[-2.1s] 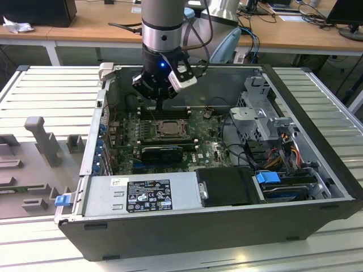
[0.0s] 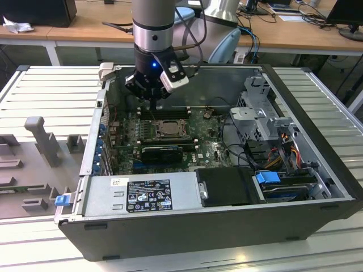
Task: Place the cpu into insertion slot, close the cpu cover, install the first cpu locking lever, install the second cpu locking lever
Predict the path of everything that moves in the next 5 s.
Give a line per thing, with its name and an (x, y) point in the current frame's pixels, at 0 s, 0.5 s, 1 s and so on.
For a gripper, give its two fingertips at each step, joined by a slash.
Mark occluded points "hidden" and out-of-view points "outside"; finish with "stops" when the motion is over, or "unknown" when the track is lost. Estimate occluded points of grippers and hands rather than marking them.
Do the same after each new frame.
gripper: (153, 110)/(153, 110) (152, 110)/(152, 110) (151, 110)/(151, 110) (149, 110)/(149, 110) (145, 110)/(145, 110) (142, 110)/(141, 110) (142, 108)/(141, 108) (146, 108)/(146, 108) (149, 108)/(149, 108) stops

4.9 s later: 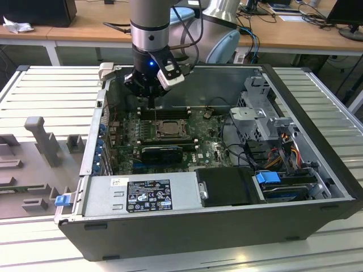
first metal CPU locking lever: (155, 110) (157, 110) (161, 112) (168, 115) stops
gripper: (152, 108)/(151, 108) (153, 108)/(153, 108) (155, 108)/(155, 108) (157, 108)/(156, 108) (157, 108)/(157, 108) (158, 108)/(158, 108) (165, 111)/(165, 111) (167, 111)/(167, 111) (169, 112)/(168, 112) (172, 113)/(171, 113) (174, 115)/(174, 115)

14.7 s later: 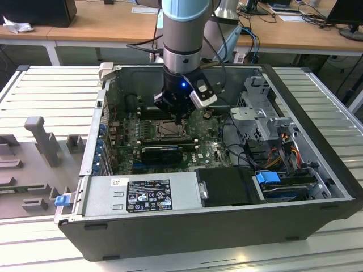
gripper: (178, 124)/(178, 124) (179, 125)/(179, 125) (179, 130)/(179, 130) (179, 131)/(179, 131) (177, 132)/(177, 132) (171, 133)/(171, 133) (171, 135)/(171, 135) stops

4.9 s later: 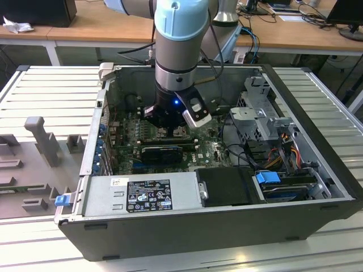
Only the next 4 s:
gripper: (170, 136)/(170, 136) (169, 136)/(169, 136) (169, 136)/(169, 136) (167, 137)/(167, 137) (164, 137)/(164, 137) (160, 137)/(160, 137) (159, 138)/(159, 138) stops

